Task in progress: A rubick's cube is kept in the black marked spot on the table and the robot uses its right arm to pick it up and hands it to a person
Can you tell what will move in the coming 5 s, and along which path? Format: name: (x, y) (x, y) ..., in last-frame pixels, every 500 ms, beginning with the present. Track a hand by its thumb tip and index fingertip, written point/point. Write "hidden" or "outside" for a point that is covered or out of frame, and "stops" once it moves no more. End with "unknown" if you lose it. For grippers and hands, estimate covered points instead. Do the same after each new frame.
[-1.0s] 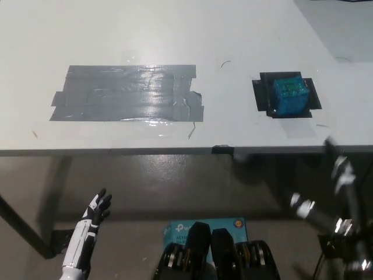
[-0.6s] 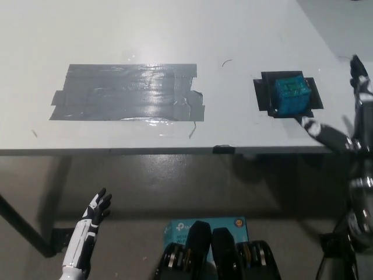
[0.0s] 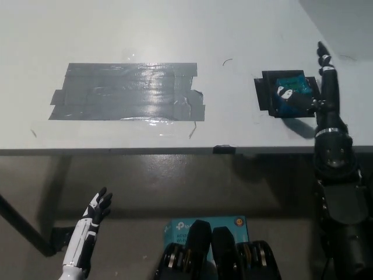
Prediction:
blue wrapped Rubik's cube: (291, 95) (291, 95) (291, 95) (291, 95) (291, 95) (291, 95) (302, 87) (301, 87) (306, 70) (316, 37) (306, 21)
left robot hand: (99, 207)/(105, 187) (101, 205)/(108, 185) (101, 205)/(108, 185) (101, 204)/(108, 184) (101, 201)/(109, 181) (101, 199)/(108, 180) (101, 198)/(108, 178) (101, 194)/(108, 174) (101, 193)/(108, 173) stops
right robot hand: (278, 89)/(320, 42) (264, 100)/(305, 62) (270, 97)/(309, 61) (273, 93)/(311, 57) (263, 103)/(306, 66) (263, 96)/(304, 63) (294, 74)/(304, 67) (294, 74)/(305, 68) (306, 57)/(320, 46) (327, 21)/(340, 13) (319, 4)/(330, 0)
human hand: outside outside outside outside outside outside outside outside outside (230, 1)/(240, 14) (208, 35)/(221, 65)

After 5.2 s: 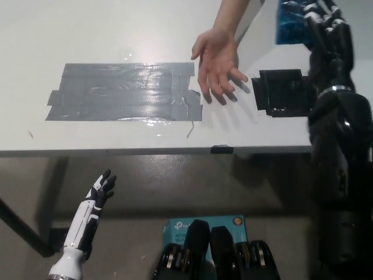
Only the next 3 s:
blue wrapped Rubik's cube: (295, 20) (236, 23) (228, 28) (223, 38) hidden hidden hidden
left robot hand: (102, 190)/(109, 170) (103, 188)/(110, 167) (107, 188)/(112, 166) (115, 187)/(114, 167) (122, 189)/(117, 166) (121, 191)/(118, 170) (125, 194)/(118, 171)
right robot hand: (308, 3)/(318, 0) (235, 6)/(248, 0) (220, 15)/(231, 3) (219, 32)/(241, 6) (228, 19)/(254, 0) (247, 70)/(277, 29) (290, 162)/(315, 114)
human hand: (193, 58)/(208, 100) (195, 41)/(214, 78) (196, 6)/(210, 54) (198, 50)/(216, 56) outside outside outside

